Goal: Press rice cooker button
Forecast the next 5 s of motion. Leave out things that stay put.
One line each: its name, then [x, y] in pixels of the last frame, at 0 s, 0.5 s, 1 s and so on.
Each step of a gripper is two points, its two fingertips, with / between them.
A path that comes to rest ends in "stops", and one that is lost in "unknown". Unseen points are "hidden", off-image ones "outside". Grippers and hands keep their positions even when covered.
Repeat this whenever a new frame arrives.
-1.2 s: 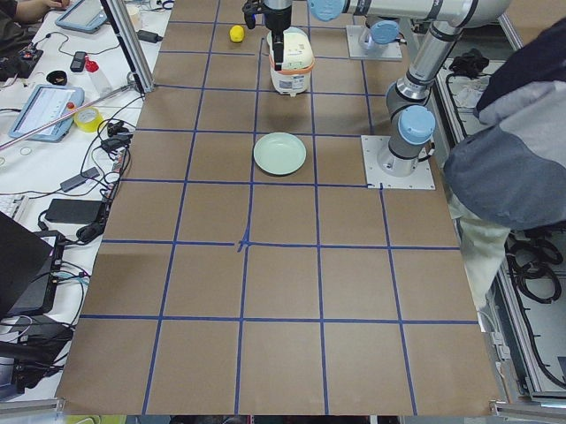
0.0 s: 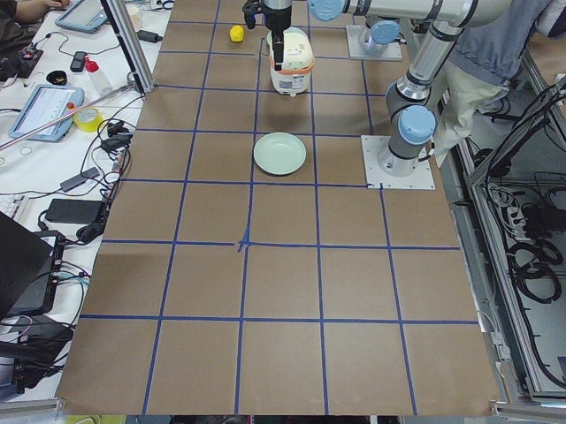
right gripper: [277, 22]/[277, 20] [277, 22]/[277, 20] [277, 22]/[277, 20] [277, 22]/[277, 20] [280, 24]/[280, 22] [286, 26]/[286, 25] [291, 29]/[291, 27] [290, 33]/[290, 31] [290, 35]/[290, 33] [289, 37]/[289, 35] [285, 32]/[285, 30]

